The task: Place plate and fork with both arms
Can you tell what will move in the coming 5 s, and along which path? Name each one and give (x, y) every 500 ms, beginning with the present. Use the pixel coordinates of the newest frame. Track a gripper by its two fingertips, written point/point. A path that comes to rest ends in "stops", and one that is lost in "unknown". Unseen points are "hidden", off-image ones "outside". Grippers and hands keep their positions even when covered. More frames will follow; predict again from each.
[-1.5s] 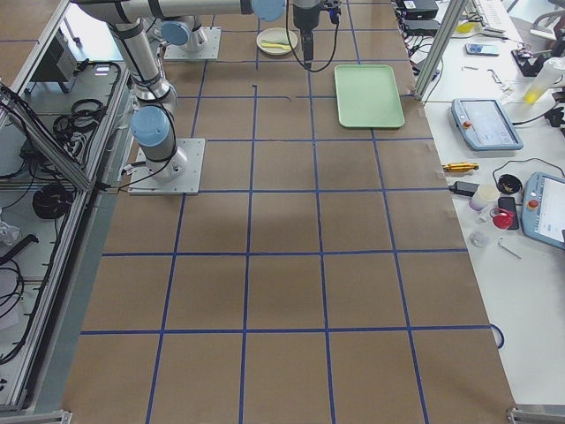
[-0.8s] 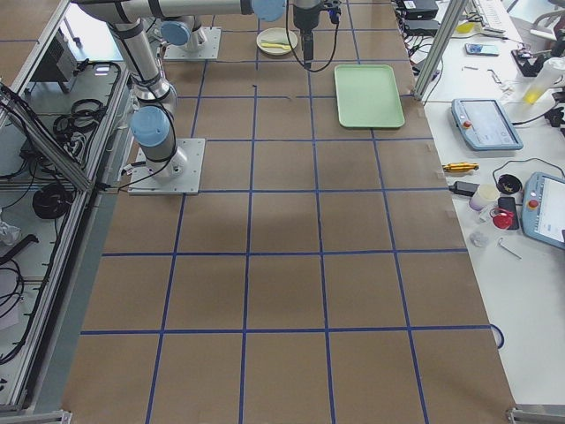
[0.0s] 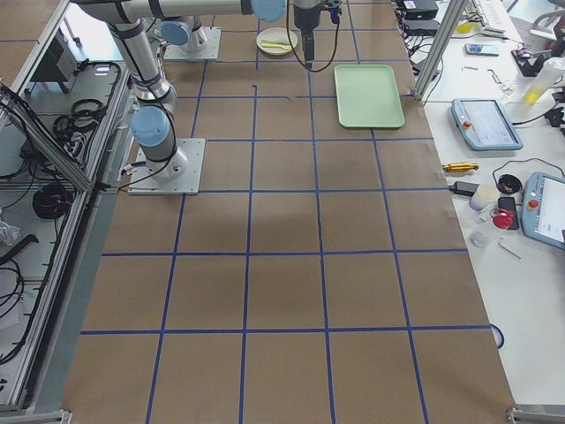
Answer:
cream round plate: (276, 42) (276, 42) (276, 42) (276, 42) (276, 42) (276, 42) (278, 41) (283, 39) (292, 34) (310, 42) (334, 59)
yellow plastic fork: (275, 46) (275, 46) (275, 46) (275, 46) (275, 46) (275, 46) (277, 45) (282, 43) (292, 38) (309, 46) (333, 64)
pale green spoon: (275, 41) (275, 41) (275, 41) (275, 41) (275, 41) (275, 41) (276, 40) (281, 38) (291, 34) (308, 41) (332, 59)
right gripper: outside outside outside outside (276, 26)/(276, 19) (276, 30)/(276, 24) (277, 32)/(277, 27) (282, 29)/(282, 25) (291, 24)/(291, 20) (308, 30)/(308, 27) (331, 47)/(331, 44)

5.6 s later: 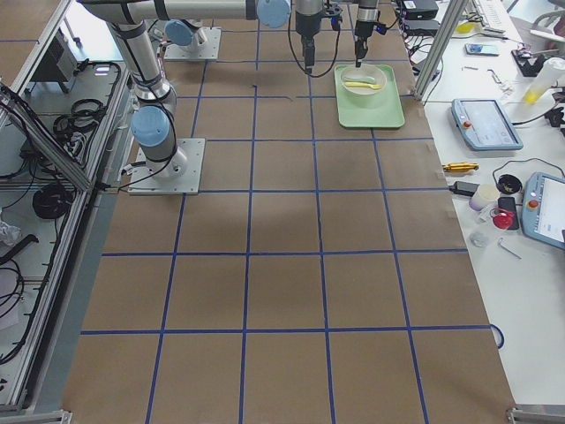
left gripper: (309, 74)/(309, 71) (309, 74)/(309, 71) (309, 74)/(309, 71) (309, 74)/(309, 71) (309, 74)/(309, 71) (311, 74)/(311, 71) (332, 75)/(332, 71) (352, 75)/(352, 72) (358, 81)/(358, 77) (361, 88)/(361, 84) (365, 94)/(365, 89)
right gripper: (358, 67)/(358, 64) (356, 61)/(356, 57) (354, 55)/(353, 50) (351, 49)/(350, 43) outside outside outside outside outside outside outside

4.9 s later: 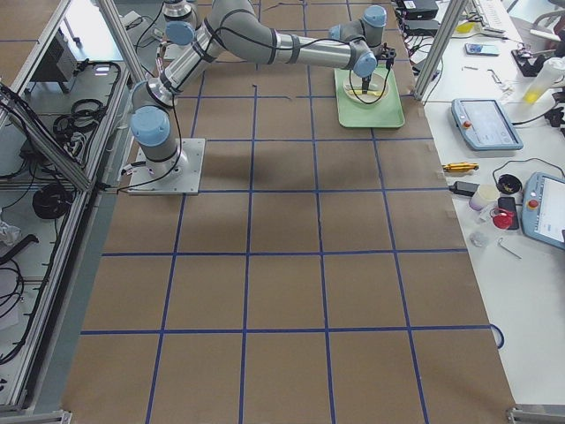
yellow plastic fork: (365, 93) (365, 93) (365, 93) (366, 90) (368, 85) (370, 85) (370, 95) (366, 104) (365, 108) stops
left gripper: (365, 94)/(365, 89) (364, 95)/(364, 90) (364, 97)/(364, 91) (364, 94)/(364, 89) (366, 88)/(366, 84) (367, 89)/(367, 85) (368, 99)/(368, 95) (363, 108)/(363, 104) (363, 112)/(363, 107) (363, 116)/(363, 109) (350, 107)/(350, 100)

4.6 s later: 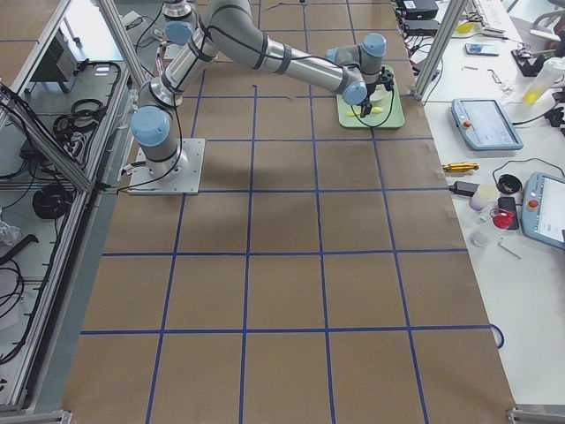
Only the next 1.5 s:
left gripper: (363, 117)/(363, 110) (345, 103)/(345, 97) (327, 89)/(327, 84) (309, 75)/(309, 71)

